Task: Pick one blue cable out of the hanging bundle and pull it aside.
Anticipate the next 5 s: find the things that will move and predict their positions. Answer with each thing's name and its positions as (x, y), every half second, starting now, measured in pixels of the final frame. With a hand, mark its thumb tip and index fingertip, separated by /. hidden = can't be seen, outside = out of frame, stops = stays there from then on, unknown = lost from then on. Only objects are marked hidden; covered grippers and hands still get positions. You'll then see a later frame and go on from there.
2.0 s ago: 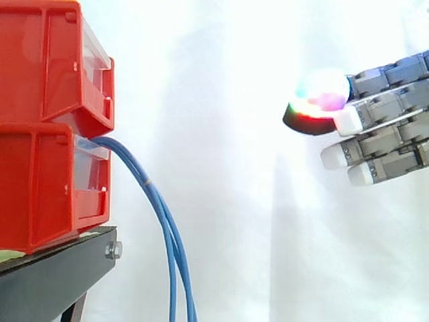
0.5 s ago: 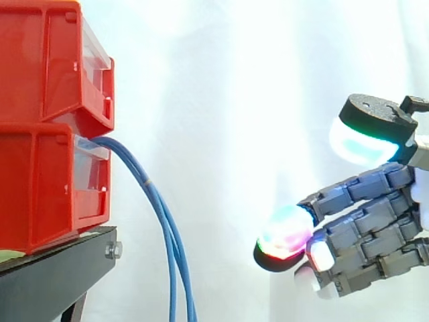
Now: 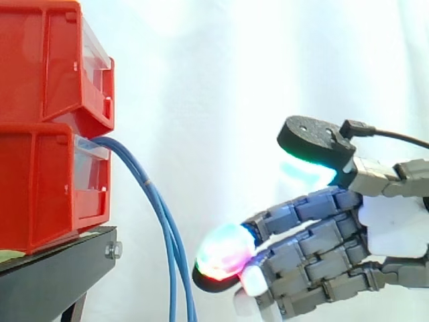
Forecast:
blue cable: (160, 213) (160, 213) (149, 216) (144, 217) (148, 215) (152, 214) (155, 213) (164, 210) (180, 205) (186, 190) (196, 186)
blue cable bundle: (166, 215) (166, 215) (156, 216) (150, 217) (158, 216) (161, 217) (165, 216) (174, 215) (188, 208) (192, 189) (202, 185)
five-fingered robot hand: (273, 156)/(199, 260) (241, 148)/(160, 253) (216, 171)/(126, 269) (200, 187)/(110, 277) (188, 177)/(106, 262) (171, 194)/(91, 279) (165, 155)/(93, 239) (162, 146)/(101, 222) (160, 142)/(114, 198) (156, 142)/(120, 168) (159, 131)/(131, 168)

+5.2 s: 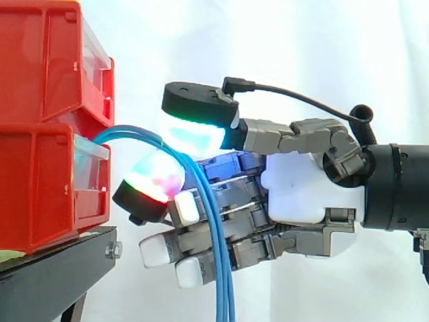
blue cable: (200, 184) (215, 180) (226, 165) (230, 155) (236, 161) (226, 169) (220, 172) (223, 169) (241, 156) (249, 143) (241, 147)
blue cable bundle: (206, 184) (223, 181) (234, 162) (235, 154) (240, 162) (230, 170) (222, 172) (226, 170) (244, 158) (255, 145) (249, 147)
five-fingered robot hand: (161, 127)/(135, 168) (177, 139)/(151, 162) (183, 81)/(159, 142) (180, 90)/(163, 130) (186, 96)/(169, 142) (188, 102)/(169, 149) (186, 106)/(160, 156) (181, 109)/(160, 155) (178, 94)/(169, 138) (181, 78)/(178, 124) (183, 80)/(177, 123)

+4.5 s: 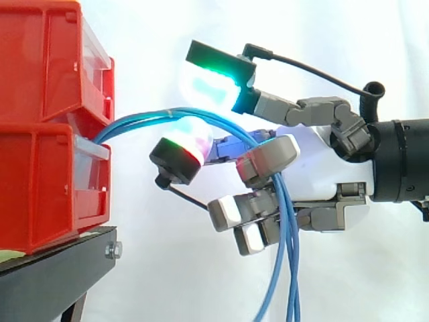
blue cable: (249, 143) (241, 147) (233, 150) (231, 155) (232, 160) (235, 166) (240, 169) (241, 160) (240, 150) (249, 148) (244, 158)
blue cable bundle: (255, 145) (249, 147) (243, 150) (237, 153) (237, 159) (240, 166) (245, 169) (248, 160) (248, 148) (252, 147) (250, 159)
five-fingered robot hand: (181, 78)/(178, 124) (183, 80)/(177, 123) (185, 81)/(177, 122) (183, 92)/(175, 132) (180, 107)/(166, 140) (185, 100)/(167, 148) (190, 103)/(174, 149) (191, 109)/(179, 135) (192, 90)/(179, 122) (193, 83)/(180, 120) (189, 106)/(184, 135)

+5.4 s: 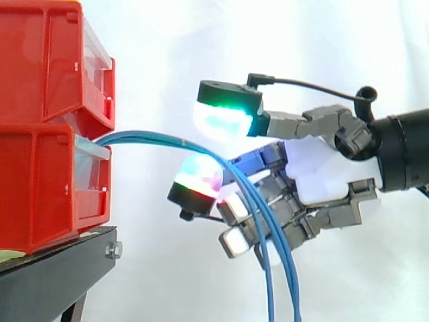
blue cable: (235, 173) (222, 168) (221, 164) (224, 161) (226, 160) (235, 153) (227, 149) (219, 150) (235, 148) (237, 154) (241, 163)
blue cable bundle: (243, 177) (228, 167) (225, 162) (227, 160) (229, 160) (241, 153) (237, 147) (237, 147) (243, 146) (241, 154) (249, 162)
five-fingered robot hand: (195, 117)/(187, 162) (190, 93)/(168, 146) (187, 94)/(161, 137) (182, 102)/(161, 134) (185, 99)/(168, 131) (190, 89)/(180, 125) (198, 93)/(172, 119) (206, 119)/(172, 117) (195, 62)/(176, 119) (188, 98)/(181, 128) (202, 109)/(192, 137)

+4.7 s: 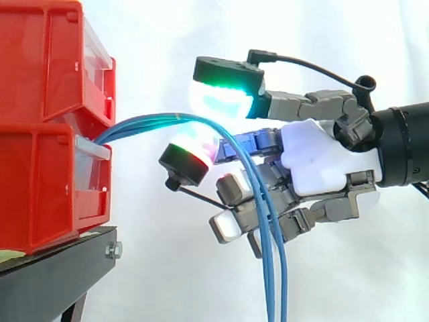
blue cable: (239, 154) (243, 168) (264, 168) (267, 163) (267, 150) (267, 142) (269, 141) (272, 141) (275, 140) (252, 145) (248, 146)
blue cable bundle: (244, 154) (253, 166) (265, 166) (263, 157) (261, 147) (262, 142) (263, 140) (266, 141) (269, 142) (261, 144) (262, 144)
five-fingered robot hand: (190, 97)/(184, 128) (210, 117)/(197, 144) (225, 128)/(200, 144) (222, 116)/(203, 139) (209, 88)/(201, 128) (203, 79)/(200, 120) (206, 83)/(199, 119) (208, 84)/(200, 118) (208, 88)/(198, 120) (210, 92)/(198, 121) (221, 98)/(198, 118)

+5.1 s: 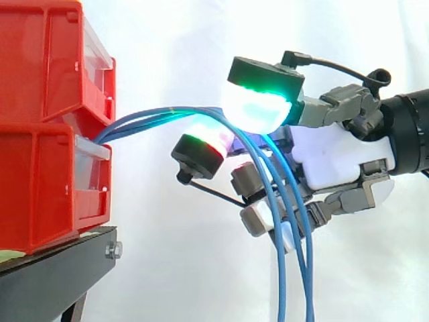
blue cable: (248, 146) (242, 144) (223, 155) (210, 165) (210, 166) (214, 165) (217, 163) (217, 164) (212, 166) stops
blue cable bundle: (263, 144) (260, 141) (261, 142) (261, 149) (265, 149) (272, 143) (280, 137) (280, 137) (287, 143) (288, 144) (291, 144)
five-fingered robot hand: (223, 99)/(198, 117) (223, 96)/(199, 115) (217, 86)/(201, 122) (212, 96)/(201, 131) (219, 108)/(208, 134) (234, 113)/(221, 134) (249, 117)/(235, 134) (247, 116)/(239, 136) (248, 111)/(242, 139) (251, 113)/(244, 140) (254, 116)/(245, 140)

